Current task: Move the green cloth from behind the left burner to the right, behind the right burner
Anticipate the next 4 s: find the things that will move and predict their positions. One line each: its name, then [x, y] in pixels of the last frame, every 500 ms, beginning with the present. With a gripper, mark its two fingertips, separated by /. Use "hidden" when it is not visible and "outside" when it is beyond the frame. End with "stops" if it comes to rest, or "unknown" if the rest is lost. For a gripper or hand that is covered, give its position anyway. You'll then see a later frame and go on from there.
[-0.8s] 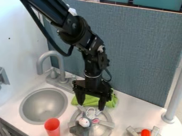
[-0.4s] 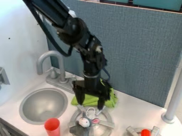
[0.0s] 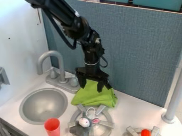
green cloth: [95, 94] [95, 94] [100, 96] [111, 100] [122, 105] [132, 108] [137, 111] [138, 112] [138, 112]
black robot gripper: [82, 88]/[100, 92] [83, 89]/[98, 94] [88, 92]/[101, 96] [99, 96]/[113, 101] [111, 101]/[125, 105] [121, 105]/[135, 109] [124, 108]/[138, 116] [117, 106]/[133, 116] [109, 102]/[127, 112]

